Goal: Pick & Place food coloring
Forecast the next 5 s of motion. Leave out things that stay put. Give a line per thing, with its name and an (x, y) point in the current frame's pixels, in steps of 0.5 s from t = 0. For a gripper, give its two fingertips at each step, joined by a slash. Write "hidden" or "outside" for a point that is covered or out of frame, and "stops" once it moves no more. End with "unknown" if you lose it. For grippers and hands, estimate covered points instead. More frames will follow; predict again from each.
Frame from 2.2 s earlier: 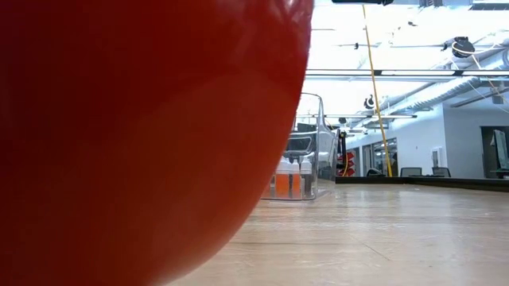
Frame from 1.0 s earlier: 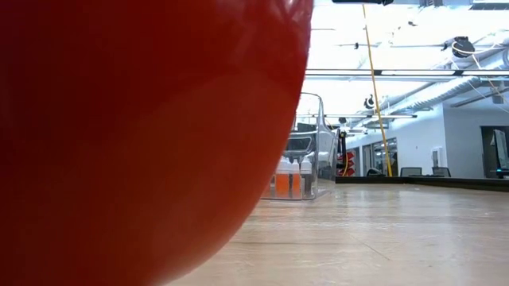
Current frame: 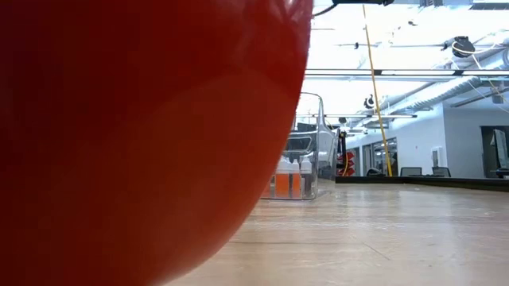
robot's left gripper: (255, 98)/(253, 96) (264, 118)/(262, 115) (257, 134)/(257, 130) (247, 94)/(251, 76) (115, 32)/outside outside outside outside outside outside outside

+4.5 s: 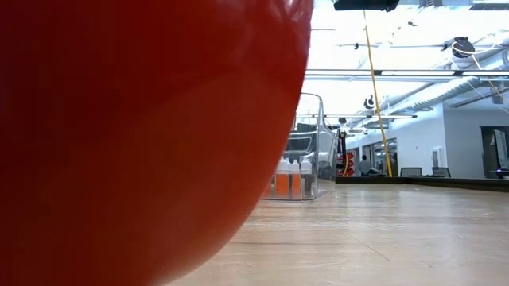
robot's left gripper: outside outside outside outside (235, 19)/(230, 11) (246, 43)/(242, 36) (258, 79)/(253, 72) (261, 99)/(258, 90) (258, 114)/(254, 106) (263, 123)/(260, 116) (254, 123)/(249, 100)

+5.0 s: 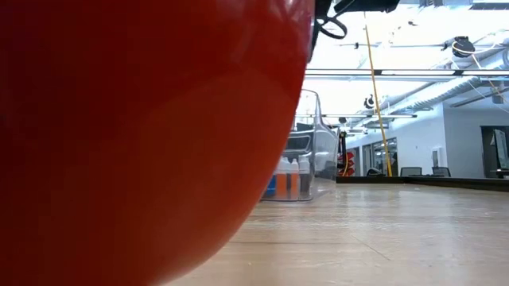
robot's left gripper: (254, 123)/(249, 100) (215, 29)/outside outside outside outside outside outside outside outside outside outside
robot's right gripper: outside/(332, 3) outside/(331, 1) outside/(332, 6) outside/(334, 14) outside/(334, 14) outside/(333, 11) stops

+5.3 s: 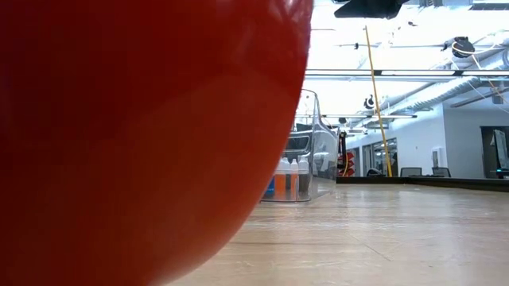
robot's left gripper: outside outside outside (227, 11)/(229, 3) (263, 89)/(265, 85) (272, 113)/(274, 111) (264, 133)/(266, 131) (262, 136)/(267, 131) (285, 91)/(291, 75) outside (150, 36)/(126, 4)

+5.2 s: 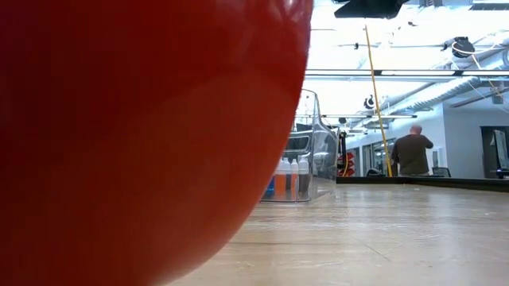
robot's left gripper: (132, 30)/outside (125, 55)/(103, 29) (124, 73)/(105, 45) (123, 78)/(105, 48) stops
robot's right gripper: outside/(332, 9) outside outside/(386, 2) outside/(399, 16) (395, 53)/(382, 69) (392, 62)/(382, 78) stops

